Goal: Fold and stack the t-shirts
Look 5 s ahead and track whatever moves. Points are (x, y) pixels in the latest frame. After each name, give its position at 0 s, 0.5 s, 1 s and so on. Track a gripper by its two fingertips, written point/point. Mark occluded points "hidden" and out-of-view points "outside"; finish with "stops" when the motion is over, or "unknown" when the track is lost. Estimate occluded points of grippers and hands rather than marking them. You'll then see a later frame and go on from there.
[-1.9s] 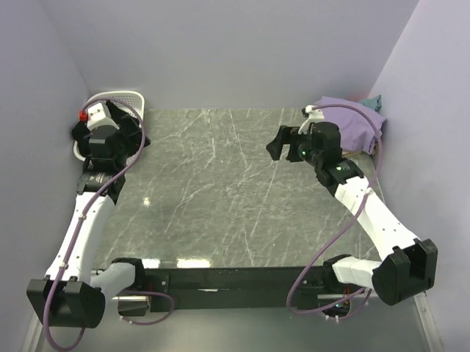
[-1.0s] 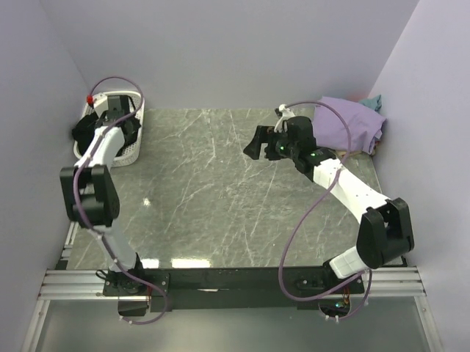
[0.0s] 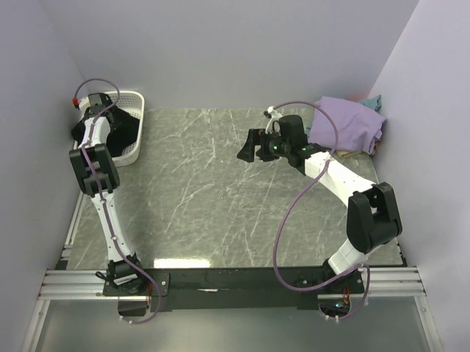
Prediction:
black t-shirt with floral print: (107, 131) (109, 131) (128, 97) (186, 156) (206, 181) (208, 183) (208, 183) (210, 185) (235, 216) stops
robot's left gripper: (98, 141)/(112, 130) (110, 133)/(110, 133) (133, 81)/(134, 80) (200, 125)/(201, 125) (206, 188)/(226, 188) (183, 181)/(207, 177) (163, 185)/(185, 176) (161, 183)/(184, 174) (165, 179)/(187, 169) (196, 168)/(216, 164) (214, 179)/(233, 179)
robot's right gripper: (238, 156)/(255, 154) (238, 157)/(255, 155) (237, 158)/(254, 156) (256, 147)/(277, 146) (271, 152)/(293, 153) (244, 185)/(262, 187) (214, 189)/(234, 188) (240, 189)/(240, 189) (280, 253)/(292, 256) (275, 229)/(295, 236) (273, 232)/(288, 235)

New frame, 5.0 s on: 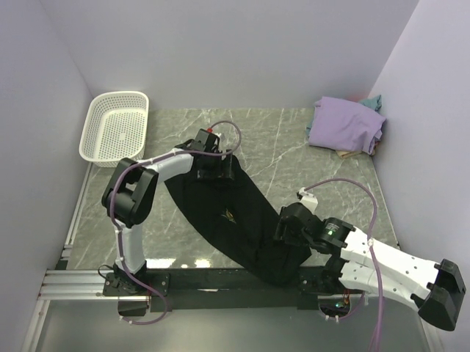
black t-shirt with floral print: (236, 219) (236, 219) (235, 218) (234, 217) (232, 226) (231, 232) stops
robot's left gripper: (214, 179)/(234, 178) (232, 182)/(232, 182) (187, 107)/(187, 107) (139, 125)/(141, 124) (161, 154)/(164, 153) (167, 204)/(174, 202) (166, 213)/(171, 211) (169, 212)/(179, 209) (177, 217)/(177, 216) (172, 217)/(184, 215) (169, 219)/(184, 218)
robot's right gripper: (274, 232)/(287, 235) (281, 230)/(281, 230) (303, 173)/(303, 173) (322, 162)/(322, 162) (305, 190)/(315, 192) (300, 184)/(318, 188) (286, 185)/(304, 188) (282, 186)/(300, 188) (272, 197)/(290, 197) (268, 200)/(286, 199) (266, 201)/(284, 199)

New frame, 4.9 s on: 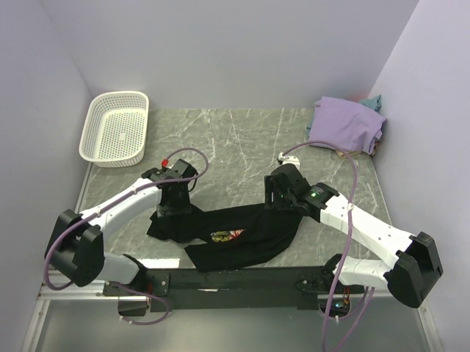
black t-shirt with floral print: (231, 232) (231, 231) (232, 231) (232, 230) (234, 231) (236, 234) (236, 235) (236, 235) (235, 228) (230, 184) (227, 187)
robot's left gripper: (168, 216)/(184, 214) (174, 221)/(175, 221) (176, 191)/(176, 191) (174, 192)/(174, 192) (175, 191)/(175, 191) (177, 190)/(177, 190) (179, 190)/(180, 190) (179, 193)/(179, 193) (180, 192)/(180, 192) (148, 151)/(148, 151) (130, 162)/(130, 162)
robot's right gripper: (266, 200)/(284, 199) (267, 200)/(284, 199) (260, 209)/(279, 207) (268, 204)/(268, 204) (291, 251)/(291, 251) (283, 226)/(304, 231) (273, 211)/(297, 211) (283, 205)/(301, 206) (287, 204)/(287, 204) (313, 147)/(313, 147) (321, 168)/(321, 168)

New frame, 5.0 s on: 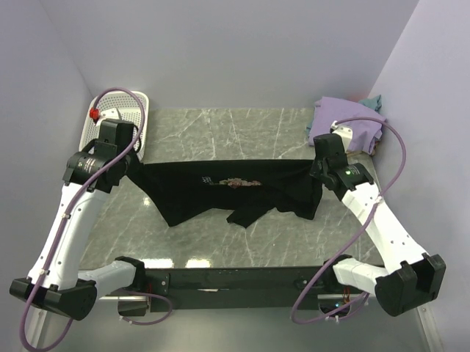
black t-shirt with floral print: (227, 188) (226, 184) (222, 187) (218, 191) (216, 201) (229, 204) (234, 185) (234, 166) stops
robot's left gripper: (130, 162)/(130, 162) (126, 155)/(126, 155) (87, 145)/(87, 145) (60, 151)/(60, 151) (17, 161)/(18, 161) (138, 145)/(138, 145) (161, 127)/(161, 127) (161, 122)/(161, 122) (145, 113)/(166, 104) (185, 163)/(208, 158) (189, 199)/(212, 192)
robot's right gripper: (321, 167)/(321, 167) (326, 160)/(326, 160) (334, 154)/(334, 154) (362, 155)/(362, 155) (364, 158)/(364, 158) (311, 146)/(311, 146) (296, 130)/(296, 130) (294, 110)/(297, 111) (296, 115)/(316, 122) (290, 154)/(311, 160) (284, 183)/(306, 185)

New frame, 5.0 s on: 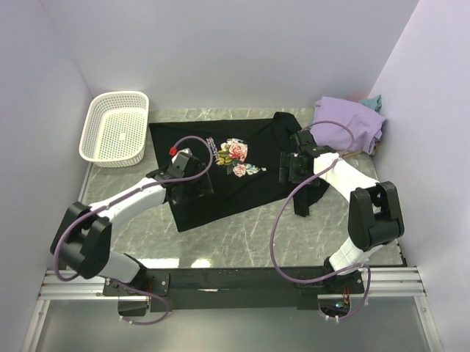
black t-shirt with floral print: (234, 166) (234, 166) (229, 173) (225, 179) (225, 179) (225, 179) (224, 182) (224, 183) (224, 183) (230, 184) (242, 188)
robot's left gripper: (188, 198)/(211, 191) (196, 208)/(218, 201) (189, 212)/(210, 201) (161, 232)/(183, 218) (161, 224)/(183, 208) (183, 215)/(203, 202) (172, 224)/(193, 211) (160, 234)/(180, 218) (158, 233)/(179, 217) (151, 223)/(173, 209) (162, 215)/(183, 202)
robot's right gripper: (284, 183)/(305, 185) (282, 191)/(304, 192) (285, 203)/(308, 203) (287, 208)/(310, 207) (286, 198)/(310, 202) (291, 189)/(315, 195) (304, 188)/(326, 198) (303, 195)/(324, 206) (313, 202)/(313, 202) (337, 197)/(337, 197) (330, 188)/(347, 200)

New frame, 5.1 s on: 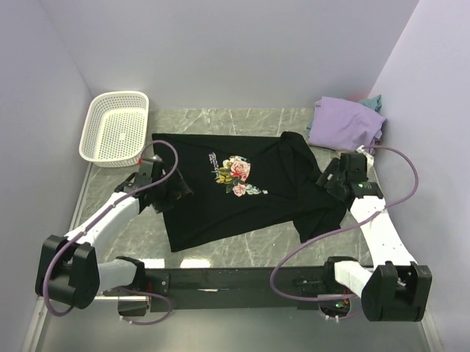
black t-shirt with floral print: (242, 188) (242, 188) (228, 195) (216, 200) (216, 200) (216, 200) (216, 200) (216, 200) (221, 198) (224, 197) (225, 197)
robot's left gripper: (173, 205)/(193, 192) (194, 206)/(213, 194) (168, 210)/(191, 199) (152, 212)/(175, 202) (162, 191)/(184, 180) (163, 192)/(185, 181) (163, 191)/(186, 181) (163, 192)/(186, 182) (165, 195)/(187, 186) (164, 196)/(186, 188) (161, 188)/(183, 178)
robot's right gripper: (322, 182)/(340, 193) (307, 183)/(325, 192) (305, 171)/(324, 179) (276, 169)/(292, 174) (256, 174)/(272, 176) (248, 168)/(264, 166) (262, 168)/(269, 166) (271, 165)/(271, 165) (300, 149)/(300, 149) (296, 144)/(296, 144) (308, 147)/(308, 147)

